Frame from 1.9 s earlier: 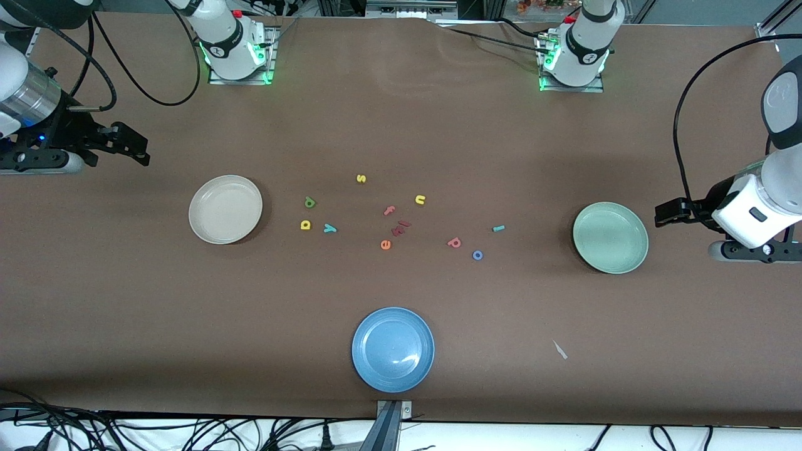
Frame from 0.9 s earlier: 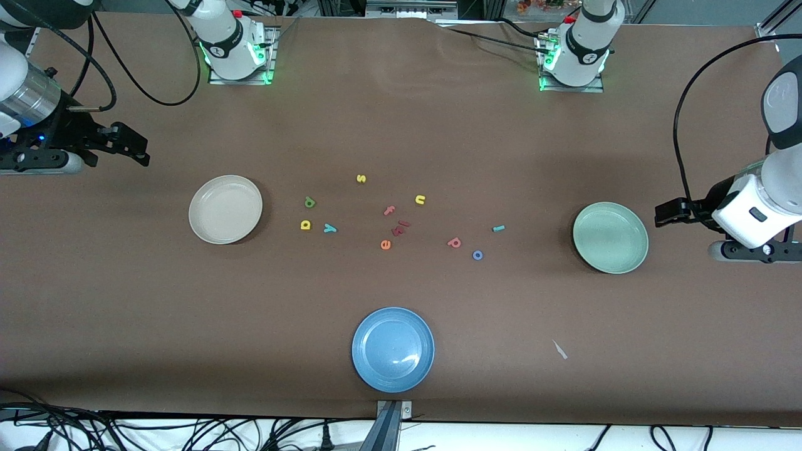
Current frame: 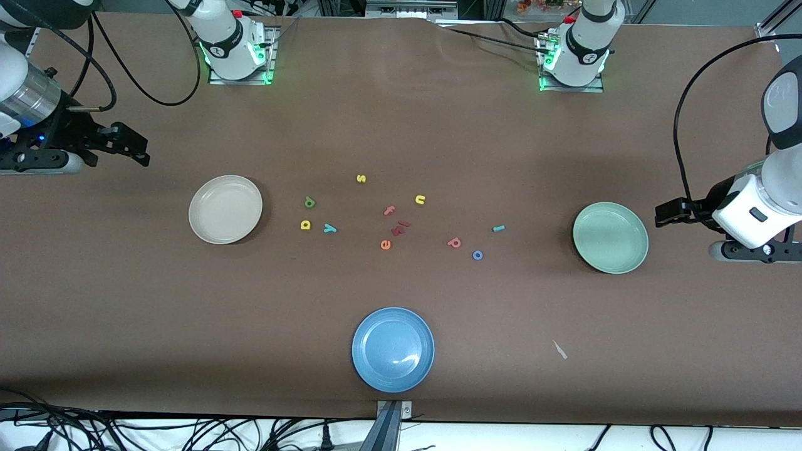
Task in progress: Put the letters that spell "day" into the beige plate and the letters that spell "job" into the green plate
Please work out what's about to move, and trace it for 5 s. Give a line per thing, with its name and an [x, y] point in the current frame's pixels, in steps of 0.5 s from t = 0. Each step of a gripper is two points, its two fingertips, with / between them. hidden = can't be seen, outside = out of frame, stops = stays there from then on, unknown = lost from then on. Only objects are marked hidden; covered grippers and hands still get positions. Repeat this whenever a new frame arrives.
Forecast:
robot's left gripper: [659, 221]/[707, 222] [663, 222]/[713, 222] [663, 222]/[712, 222] [657, 221]/[706, 223] [656, 222]/[705, 223] [655, 222]/[705, 223] [655, 222]/[704, 224] [655, 222]/[704, 224] [655, 222]/[704, 224] [655, 223]/[704, 224] [632, 232]/[676, 225]
robot's right gripper: [99, 163]/[146, 162] [99, 163]/[146, 162] [99, 163]/[146, 162] [99, 163]/[146, 162] [99, 163]/[146, 163] [99, 164]/[146, 163] [99, 164]/[146, 163] [100, 164]/[147, 164] [100, 164]/[147, 164] [111, 176]/[156, 175] [173, 210]/[214, 208]

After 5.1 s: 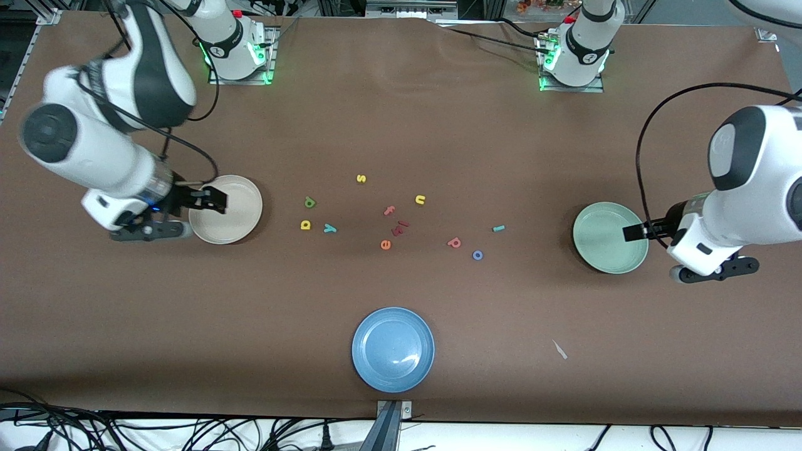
teal letter j: [499, 228] [499, 228] [499, 228] [499, 228] [499, 228] hidden hidden [639, 223] [631, 225] [627, 227] hidden
robot's left gripper: [628, 233]/[671, 225] [580, 254]/[609, 228] [531, 260]/[545, 229] [502, 246]/[508, 217] [495, 236]/[498, 216] [497, 227]/[497, 225] [554, 220]/[555, 218] [632, 218]/[634, 216] [634, 224]/[636, 221] [617, 248]/[636, 229] [533, 254]/[559, 232]
robot's right gripper: [182, 213]/[223, 210] [253, 227]/[288, 229] [283, 228]/[305, 230] [290, 227]/[311, 229] [294, 227]/[313, 229] [300, 228]/[309, 229] [267, 227]/[277, 228] [231, 210]/[240, 210] [227, 194]/[237, 194] [222, 197]/[249, 200] [260, 194]/[292, 204]

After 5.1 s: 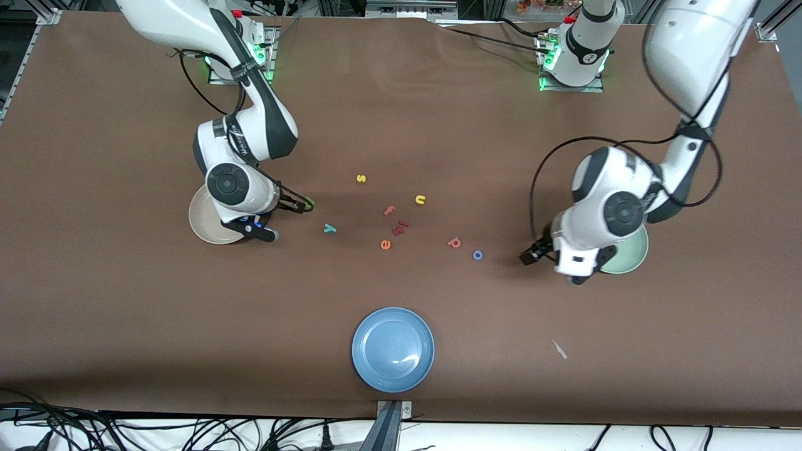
green letter a: [309, 202] hidden hidden hidden hidden hidden hidden hidden hidden [243, 218] [243, 218]
blue letter o: [477, 254] [477, 254] hidden hidden [499, 251] [502, 239] [503, 237] [503, 237] [503, 237] [503, 237] hidden
robot's left gripper: [525, 254]/[550, 233] [478, 263]/[503, 243] [470, 264]/[493, 246] [477, 261]/[484, 255] [491, 261]/[497, 256] [585, 238]/[585, 238] [642, 228]/[642, 228] [619, 234]/[634, 226] [556, 237]/[589, 222] [502, 237]/[530, 220] [493, 242]/[518, 226]
robot's right gripper: [263, 195]/[295, 206] [288, 196]/[315, 210] [295, 197]/[317, 211] [300, 198]/[315, 208] [303, 201]/[312, 206] [258, 208]/[267, 212] [222, 213]/[232, 216] [215, 212]/[239, 218] [263, 209]/[295, 219] [297, 218]/[328, 225] [309, 228]/[337, 233]

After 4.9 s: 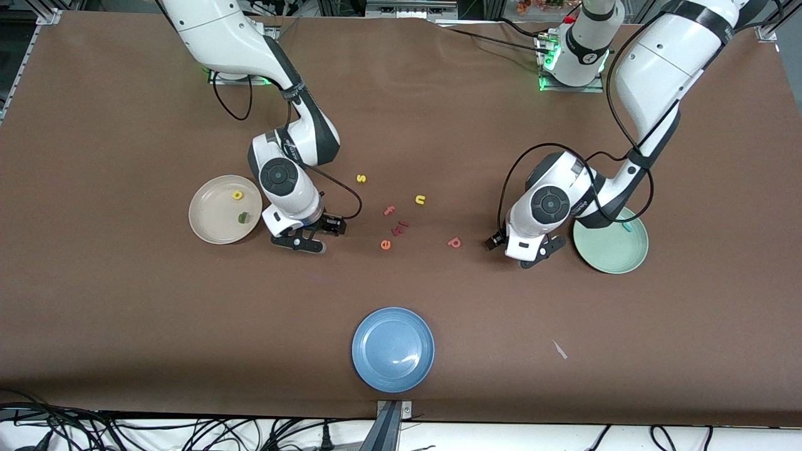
robot's left gripper: [495, 240]/[520, 224] [494, 245]/[512, 232] [500, 245]/[507, 240] [558, 251]/[565, 246] [624, 230]/[631, 226] [612, 233]/[626, 226] [579, 242]/[610, 227] [482, 231]/[515, 220] [448, 243]/[479, 234] [443, 247]/[471, 239] [445, 244]/[463, 239]
robot's right gripper: [308, 227]/[336, 232] [316, 228]/[340, 232] [324, 230]/[336, 232] [303, 232]/[315, 233] [247, 228]/[260, 227] [212, 217]/[225, 216] [203, 217]/[228, 215] [194, 216]/[230, 211] [171, 193]/[213, 185] [151, 169]/[194, 165] [130, 166]/[174, 167]

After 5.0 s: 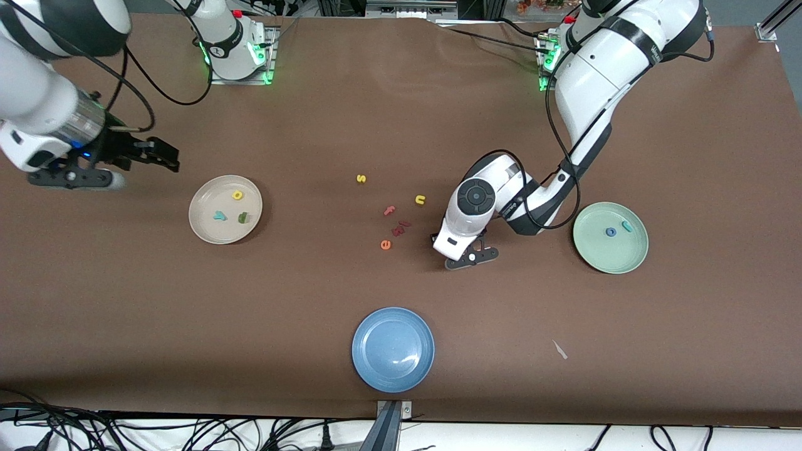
robot's left gripper: [445, 244]/[463, 239] [448, 244]/[459, 241] [467, 251]/[478, 246] [583, 241]/[596, 236] [606, 235]/[618, 229] [593, 237]/[609, 227] [629, 255]/[663, 235] [654, 240]/[699, 228] [643, 235]/[690, 225] [630, 234]/[677, 224] [650, 225]/[697, 218]
robot's right gripper: [132, 166]/[176, 168] [95, 150]/[141, 150] [94, 169]/[141, 169] stops

